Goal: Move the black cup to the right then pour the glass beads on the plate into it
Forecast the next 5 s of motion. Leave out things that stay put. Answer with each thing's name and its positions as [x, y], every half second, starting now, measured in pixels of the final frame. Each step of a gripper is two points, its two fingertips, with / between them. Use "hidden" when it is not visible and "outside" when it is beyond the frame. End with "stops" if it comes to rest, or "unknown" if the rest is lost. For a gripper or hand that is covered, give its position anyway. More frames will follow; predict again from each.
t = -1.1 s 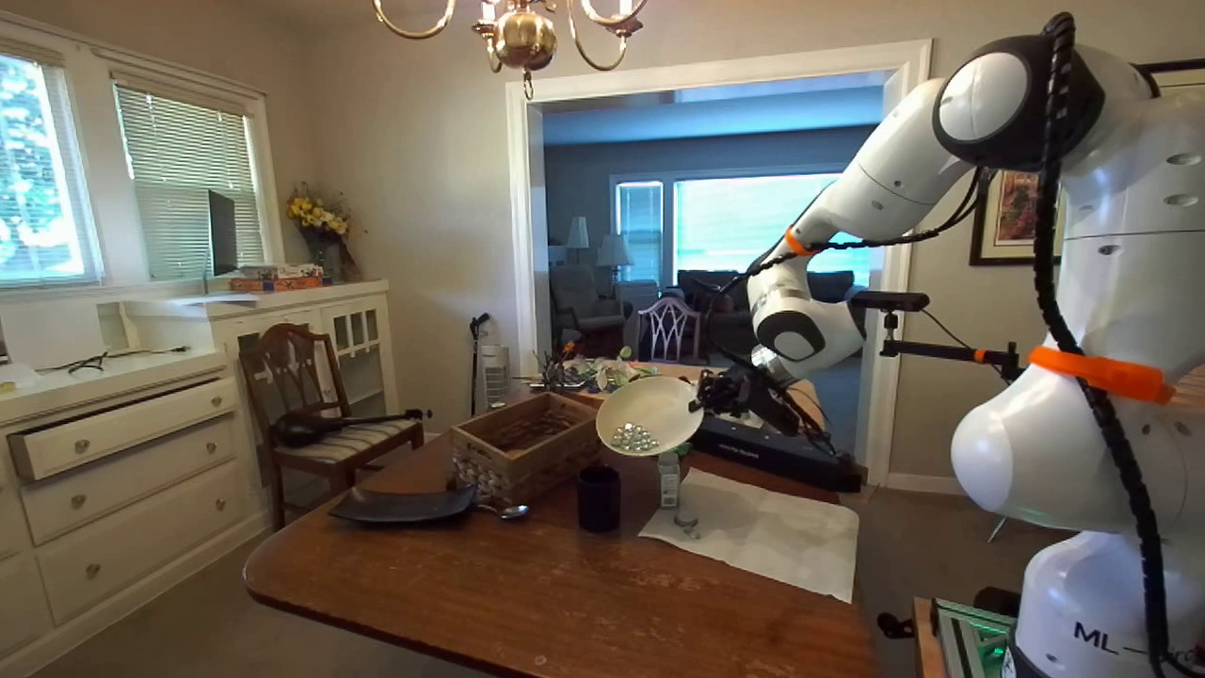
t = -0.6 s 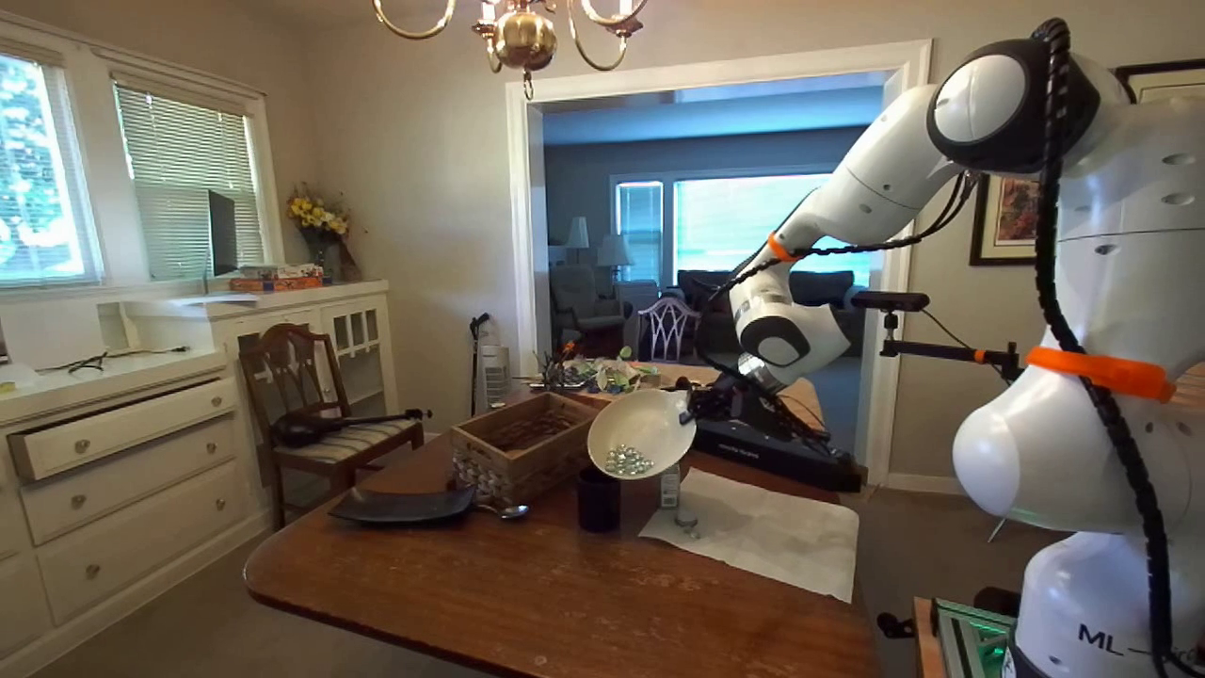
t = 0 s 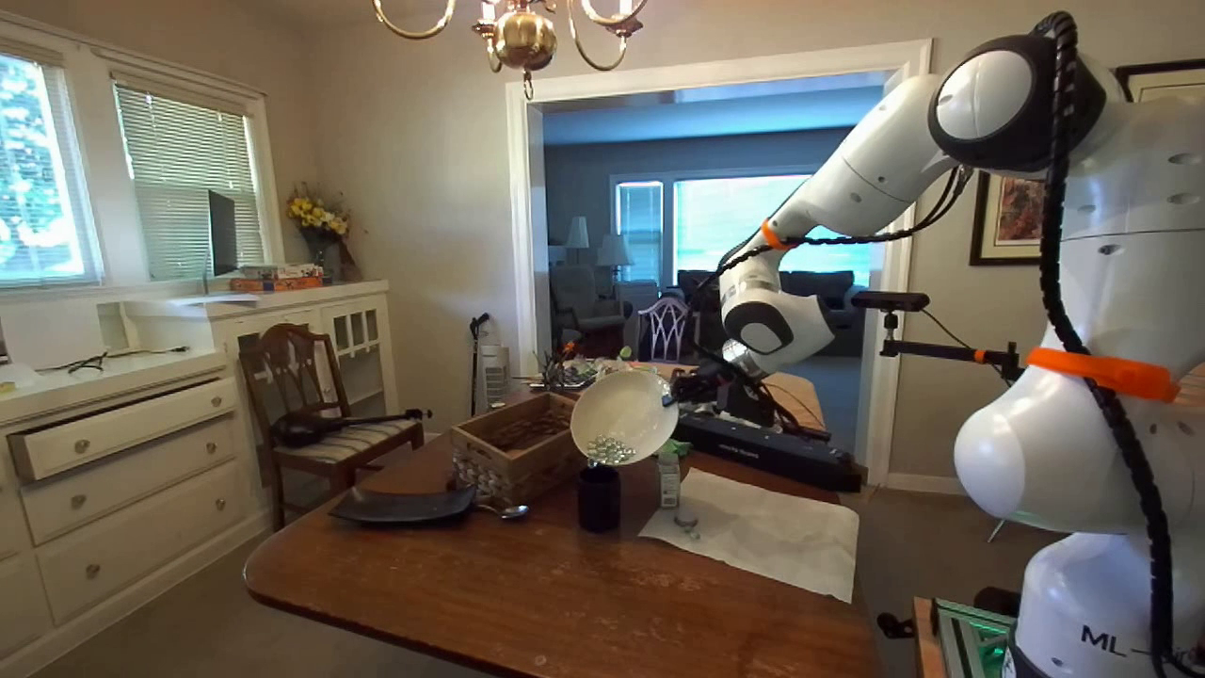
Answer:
white plate: [625, 418] [627, 413] [627, 414] [621, 415] [610, 415] [604, 412] [596, 410] [584, 404] [558, 429] [554, 436] [560, 450]
gripper: [666, 406]/[664, 405] [668, 400]/[665, 399] [667, 398]/[664, 398] [661, 398]/[659, 398] [648, 397]/[646, 398] [639, 392]/[637, 392] [646, 387]/[644, 387] [634, 393]/[632, 392] [605, 428]/[603, 426] [605, 441]/[602, 438] [609, 447]/[607, 445]

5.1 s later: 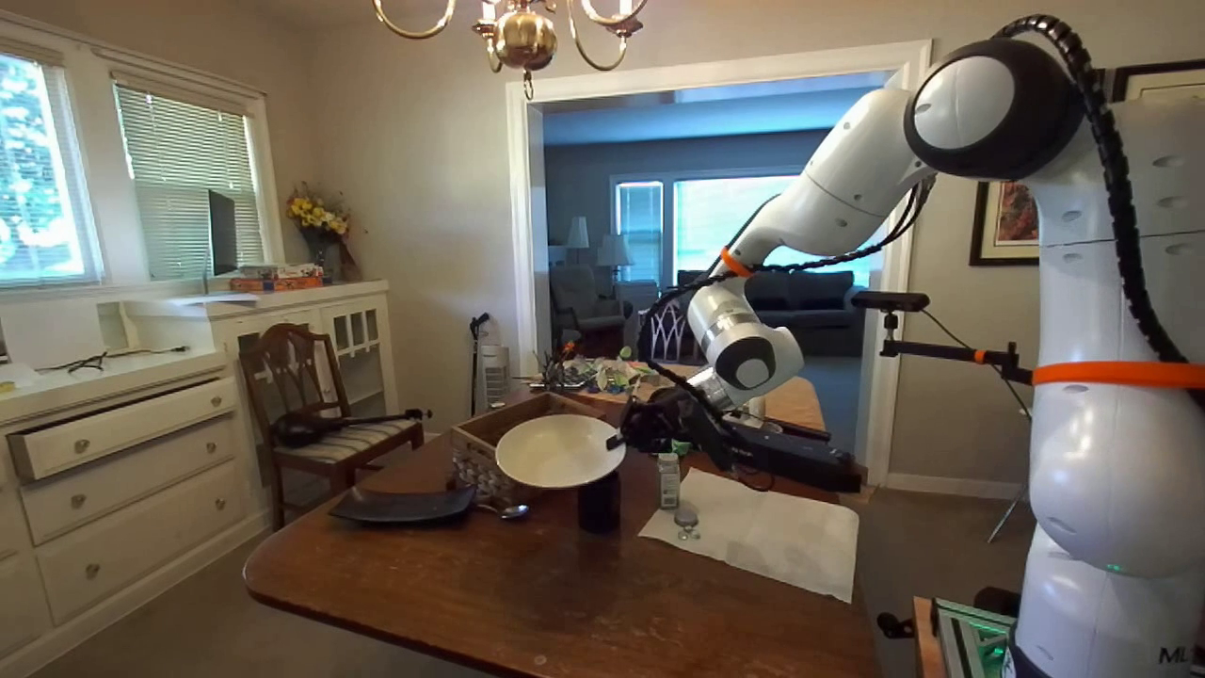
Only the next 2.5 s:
white plate: [561, 452] [542, 503] [523, 522] [508, 530] [497, 539] [491, 545]
gripper: [610, 451]/[608, 449] [594, 495]/[591, 493] [576, 510]/[573, 508] [561, 520]/[558, 518] [550, 533]/[547, 530] [545, 538]/[542, 536]

